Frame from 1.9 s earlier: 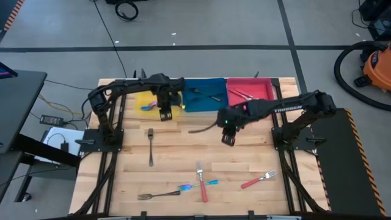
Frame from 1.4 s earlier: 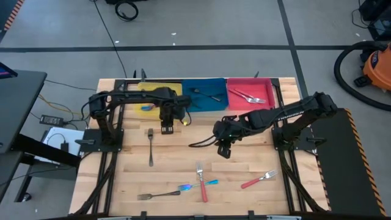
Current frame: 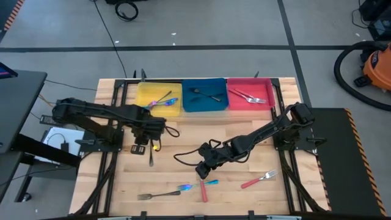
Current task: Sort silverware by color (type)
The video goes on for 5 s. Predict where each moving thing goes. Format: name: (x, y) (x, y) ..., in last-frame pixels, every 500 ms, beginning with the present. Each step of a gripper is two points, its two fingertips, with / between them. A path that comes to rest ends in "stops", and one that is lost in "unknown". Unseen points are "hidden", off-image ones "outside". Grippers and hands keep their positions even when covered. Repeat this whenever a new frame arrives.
pink-handled fork: (202, 182) (202, 182) (202, 182) (202, 182) (202, 182) (202, 182) (205, 181) (206, 180) (206, 178) (210, 171) (216, 157)
robot's right gripper: (196, 171)/(199, 168) (197, 172)/(201, 168) (199, 173)/(203, 171) (197, 180)/(201, 178) (200, 179)/(204, 177) (199, 180)/(204, 179) (203, 176)/(206, 175) (204, 174)/(206, 173) (203, 173)/(204, 172) (203, 174)/(204, 173) (216, 149)/(216, 149)

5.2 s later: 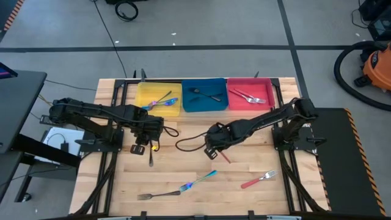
pink-handled fork: (219, 150) (232, 131) (239, 116) (247, 102) (251, 93) stops
robot's left gripper: (149, 139)/(148, 142) (151, 139)/(150, 142) (160, 128)/(159, 131) (158, 113)/(159, 116) (156, 107)/(157, 110) (158, 106)/(159, 109) (158, 106)/(159, 109) (150, 116)/(152, 118) (148, 130)/(151, 132) (148, 136)/(151, 137) (148, 140)/(152, 141)
robot's right gripper: (216, 145)/(216, 145) (228, 127)/(228, 127) (244, 94)/(244, 94) (252, 82)/(252, 82) (250, 88)/(250, 88) (246, 89)/(247, 88) (246, 88)/(247, 87) (241, 89)/(242, 89) stops

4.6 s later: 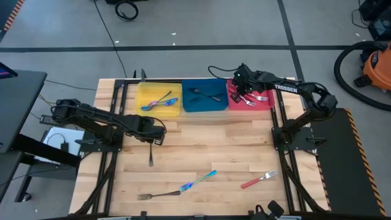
dark gray fork: (151, 147) (150, 147) (150, 147) (150, 147) (165, 122) (181, 96) (192, 84) (196, 91) (199, 98) (201, 99) (203, 99)
robot's left gripper: (148, 137)/(152, 138) (149, 141)/(153, 142) (149, 144)/(153, 145) (151, 143)/(151, 144) (167, 125)/(167, 125) (192, 88)/(192, 88) (196, 82)/(196, 82) (200, 91)/(200, 91) (203, 95)/(203, 95) (206, 90)/(207, 94) (202, 96)/(203, 100)
robot's right gripper: (239, 90)/(240, 89) (239, 90)/(239, 89) (239, 91)/(239, 90) (238, 91)/(239, 90) (238, 91)/(239, 90) (238, 91)/(239, 90) (238, 87)/(239, 87) (236, 84)/(237, 84) (235, 85)/(236, 84) (232, 90)/(232, 89) (232, 116)/(233, 115)

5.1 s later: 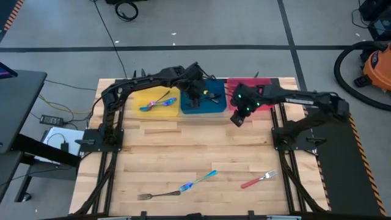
pink-handled fork: (259, 180) (259, 180) (259, 180) (259, 180) (259, 180) (259, 179) (259, 179) (258, 162) (254, 122) hidden (250, 94)
robot's left gripper: (200, 98)/(201, 101) (204, 113)/(204, 117) (203, 126)/(202, 130) (203, 131)/(202, 135) (203, 133)/(203, 138) (203, 137)/(203, 141) (203, 137)/(203, 141) (200, 134)/(199, 138) (194, 128)/(193, 132) (194, 122)/(193, 126) (194, 122)/(193, 126)
robot's right gripper: (233, 119)/(234, 118) (246, 143)/(247, 142) (258, 159)/(258, 158) (259, 173)/(259, 170) (262, 179)/(261, 172) (264, 180)/(262, 173) (263, 179)/(262, 174) (265, 166)/(265, 165) (259, 126)/(259, 125) (254, 105)/(255, 104) (252, 98)/(253, 97)

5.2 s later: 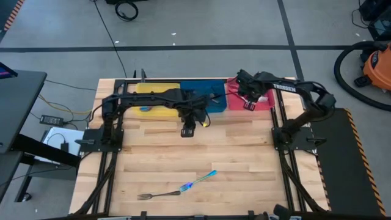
robot's left gripper: (194, 126)/(194, 130) (194, 128)/(193, 132) (189, 133)/(188, 137) (190, 148)/(190, 153) (196, 163)/(197, 168) (198, 172)/(199, 177) (198, 176)/(199, 181) (199, 177)/(200, 182) (199, 179)/(200, 184) (199, 179)/(200, 183) (200, 175)/(200, 175)
robot's right gripper: (252, 98)/(253, 97) (253, 101)/(254, 99) (255, 97)/(256, 94) (252, 93)/(254, 90) (249, 95)/(252, 92) (245, 101)/(247, 98) (244, 105)/(246, 102) (246, 106)/(247, 103) stops

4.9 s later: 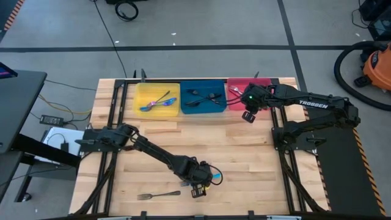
iridescent rainbow fork: (200, 180) (199, 151) (190, 122) (175, 101) (162, 95) (158, 99) (158, 102) stops
robot's left gripper: (199, 177)/(199, 177) (200, 152)/(200, 152) (191, 122)/(191, 122) (174, 98)/(174, 99) (157, 93)/(157, 93) (158, 101)/(159, 102) (156, 103)/(157, 105) (158, 96)/(161, 100) (160, 108)/(163, 112) (162, 148)/(163, 153) (163, 176)/(164, 181)
robot's right gripper: (246, 107)/(248, 104) (250, 110)/(252, 107) (254, 116)/(255, 113) (253, 116)/(255, 113) (253, 116)/(255, 113) (253, 116)/(255, 113) (253, 116)/(254, 113) (250, 115)/(252, 112) (247, 114)/(249, 111) (245, 113)/(247, 110) (243, 113)/(244, 111)

